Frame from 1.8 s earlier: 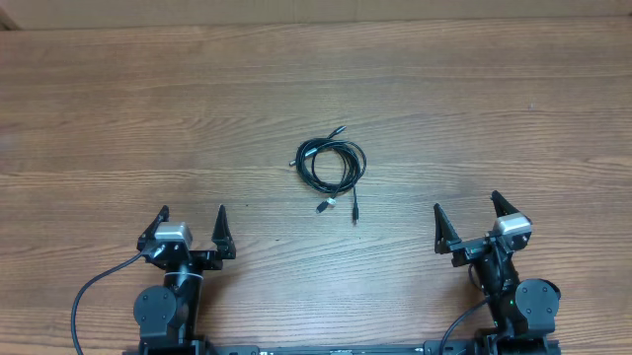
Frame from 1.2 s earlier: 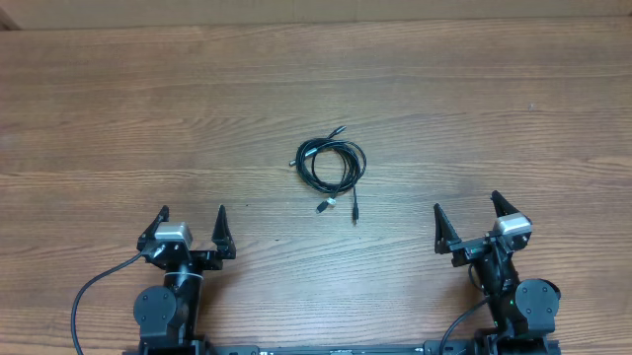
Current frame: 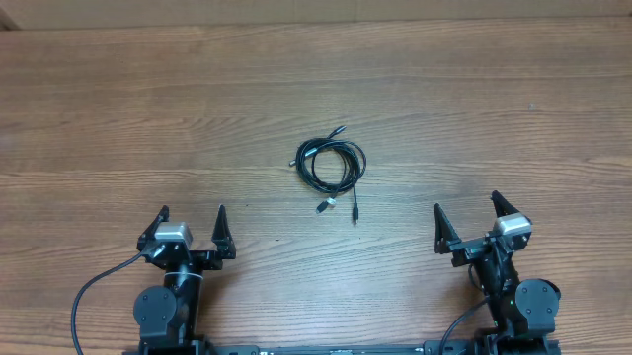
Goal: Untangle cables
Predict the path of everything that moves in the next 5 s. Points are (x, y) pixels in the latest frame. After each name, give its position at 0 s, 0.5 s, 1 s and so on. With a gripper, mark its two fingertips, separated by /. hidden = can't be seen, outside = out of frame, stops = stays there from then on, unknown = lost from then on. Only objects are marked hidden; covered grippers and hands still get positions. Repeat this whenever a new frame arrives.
robot's left gripper: (170, 208)/(221, 207) (170, 208)/(221, 207) (170, 208)/(221, 207) (170, 208)/(221, 207) (170, 208)/(221, 207) (170, 208)/(221, 207) (178, 207)/(229, 209) (203, 213)/(251, 228) (196, 205)/(248, 219) (216, 197)/(259, 196) (228, 203)/(266, 191)
robot's right gripper: (439, 206)/(491, 193) (439, 206)/(491, 193) (439, 206)/(491, 194) (439, 206)/(491, 193) (439, 206)/(491, 193) (439, 206)/(491, 193) (437, 207)/(484, 195) (421, 226)/(463, 199) (436, 226)/(483, 195) (415, 184)/(453, 177) (387, 179)/(415, 201)

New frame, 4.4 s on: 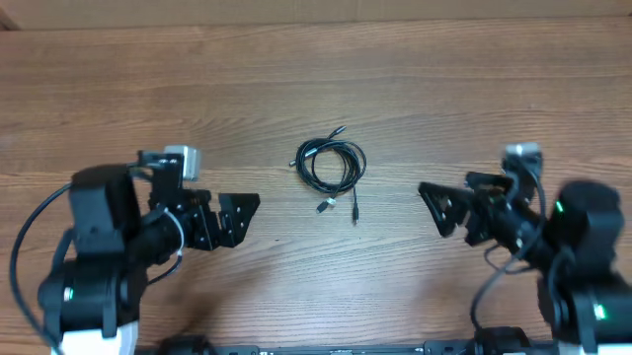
robot's left gripper: (212, 195)/(256, 197) (226, 201)/(264, 191) (236, 211)/(271, 195) (263, 203)/(271, 200) (272, 197)/(272, 197) (280, 173)/(281, 173) (303, 170)/(305, 170) (297, 179)/(311, 176) (299, 184)/(310, 181) (306, 178)/(316, 176) (309, 181)/(315, 180)
robot's right gripper: (424, 187)/(464, 176) (394, 176)/(422, 195) (376, 183)/(404, 206) (377, 183)/(406, 206) (383, 182)/(414, 205) (392, 186)/(406, 196) (397, 191)/(398, 191) (386, 190)/(401, 202) stops

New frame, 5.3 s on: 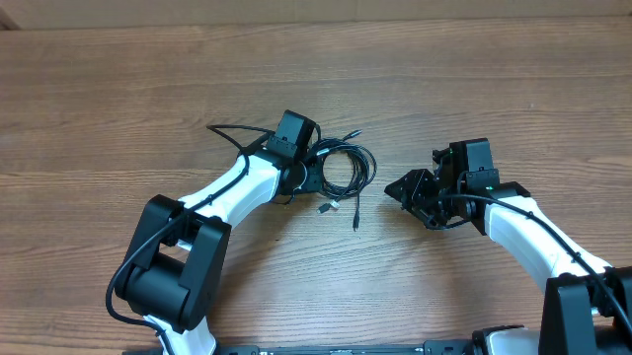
robot's left gripper: (306, 181)/(316, 180) (299, 183)/(323, 180) (291, 182)/(332, 177) (291, 181)/(333, 176) (292, 180)/(333, 175) (292, 180)/(333, 175) (292, 180)/(333, 175) (292, 179)/(333, 174) (293, 163)/(335, 159) (297, 156)/(328, 154) (309, 168)/(312, 168)
robot's right gripper: (388, 191)/(402, 203) (362, 183)/(382, 195) (346, 179)/(379, 195) (346, 179)/(380, 196) (346, 179)/(380, 196) (346, 179)/(380, 196) (346, 179)/(380, 196) (344, 171)/(377, 188) (348, 183)/(382, 200) (348, 183)/(382, 200) (352, 194)/(373, 205)

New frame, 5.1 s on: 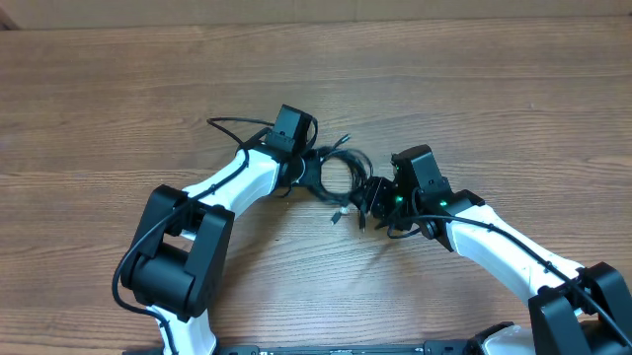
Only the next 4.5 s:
coiled black cable bundle: (340, 179) (339, 188) (339, 195) stops
robot's left gripper: (308, 176)/(310, 176) (295, 201)/(319, 198) (295, 166)/(321, 167) (294, 164)/(321, 166) (296, 161)/(319, 164) (307, 163)/(307, 163) stops
robot's right gripper: (353, 198)/(371, 208) (355, 211)/(373, 221) (356, 219)/(370, 227) (335, 223)/(353, 231) (324, 218)/(361, 235) (323, 218)/(361, 234) (324, 217)/(361, 233) (329, 221)/(356, 232) (336, 228)/(356, 238) (334, 214)/(357, 225)

